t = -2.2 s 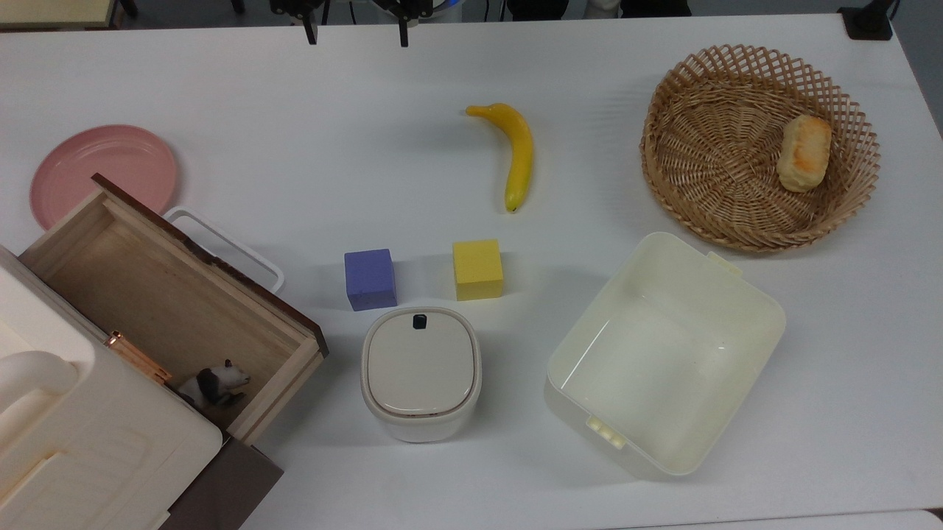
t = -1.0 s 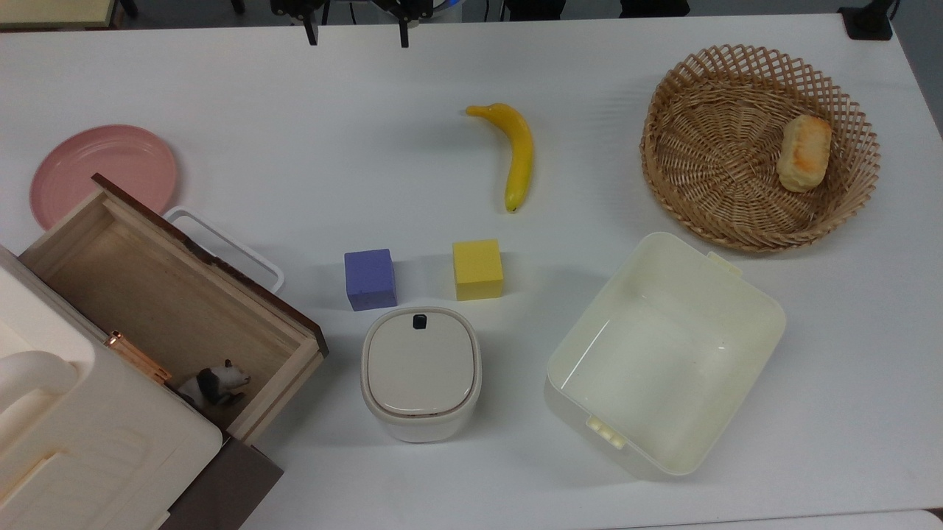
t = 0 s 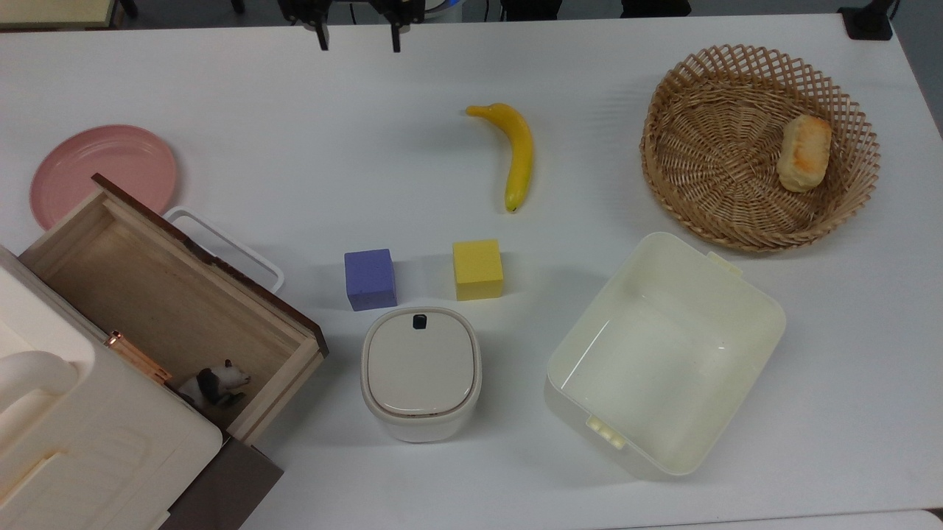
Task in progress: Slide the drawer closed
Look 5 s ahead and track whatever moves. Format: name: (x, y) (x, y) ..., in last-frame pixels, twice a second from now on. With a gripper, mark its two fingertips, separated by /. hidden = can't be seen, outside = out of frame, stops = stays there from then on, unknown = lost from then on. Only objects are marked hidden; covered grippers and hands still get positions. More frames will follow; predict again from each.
wooden drawer with white handle: (165, 315) (165, 315) (165, 315) (165, 315) (165, 315) (165, 315) (165, 315) (164, 318) (154, 329) (134, 349) (110, 371)
gripper: (327, 44)/(395, 46) (362, 51)/(363, 51) (362, 56)/(363, 56) (352, 114)/(352, 114) (324, 168)/(324, 168) (317, 224)/(317, 224) (286, 250)/(286, 250) (271, 268)/(271, 269) (247, 284)/(248, 284) (225, 300)/(226, 301) (197, 325)/(198, 326)

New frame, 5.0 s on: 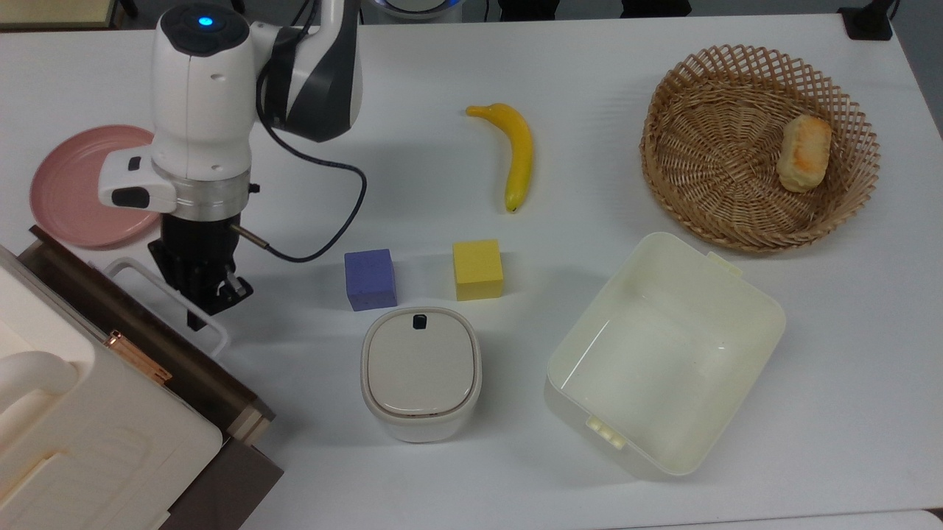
wooden drawer with white handle: (111, 371) (95, 384) (88, 389) (87, 390) stops
gripper: (199, 324)/(199, 324) (180, 345)/(181, 345) (173, 350)/(174, 351) (171, 351)/(172, 351) (165, 352)/(166, 352) (166, 352)/(166, 353) (188, 352)/(189, 353) (278, 292)/(279, 292) (362, 203)/(362, 203) (373, 111)/(390, 113) (360, 82)/(440, 87)

